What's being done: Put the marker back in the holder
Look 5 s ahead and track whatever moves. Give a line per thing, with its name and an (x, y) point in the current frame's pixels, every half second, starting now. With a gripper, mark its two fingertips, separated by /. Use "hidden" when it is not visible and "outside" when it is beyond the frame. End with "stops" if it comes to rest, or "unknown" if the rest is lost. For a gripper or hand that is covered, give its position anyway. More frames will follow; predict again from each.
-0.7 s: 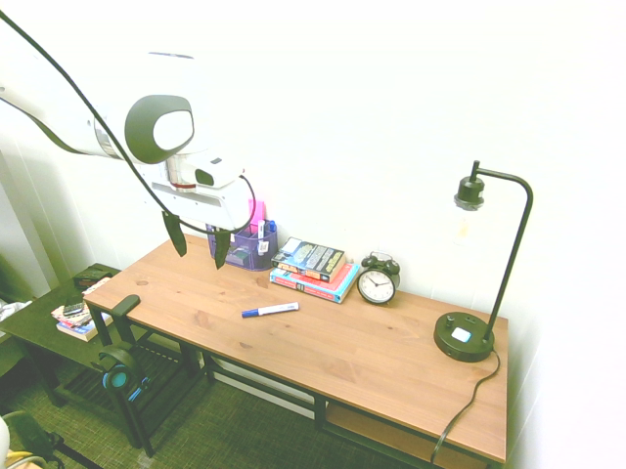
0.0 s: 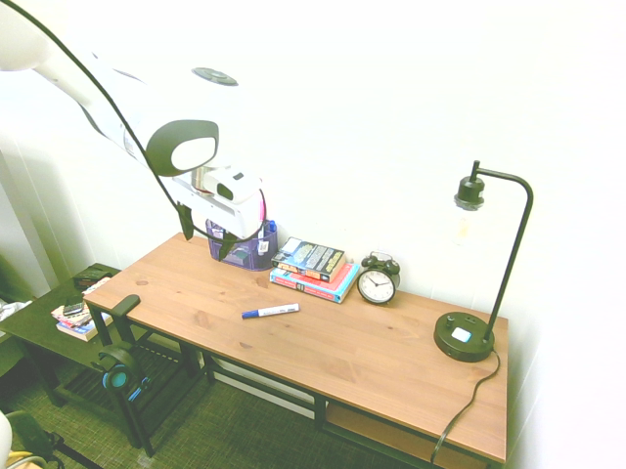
white marker with blue cap: (270, 311) (270, 311) (270, 311) (270, 311) (270, 311) (270, 310) (270, 308) (267, 293) (240, 250) (213, 207) (201, 177)
gripper: (221, 259)/(190, 240) (250, 274)/(230, 252) (269, 301)/(254, 279) (278, 309)/(268, 289) (278, 319)/(269, 298) (277, 313)/(272, 301) (278, 308)/(275, 302) (275, 288)/(274, 285) (269, 224)/(267, 222) (225, 174)/(223, 172) (212, 178)/(210, 176)

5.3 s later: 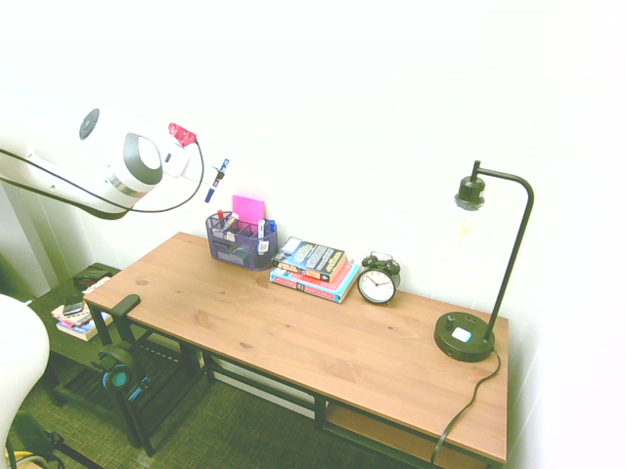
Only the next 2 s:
white marker with blue cap: (217, 181) (223, 188) (229, 197) (230, 206) (230, 222)
gripper: (219, 174)/(217, 173) (224, 182)/(222, 181) (231, 194)/(229, 193) stops

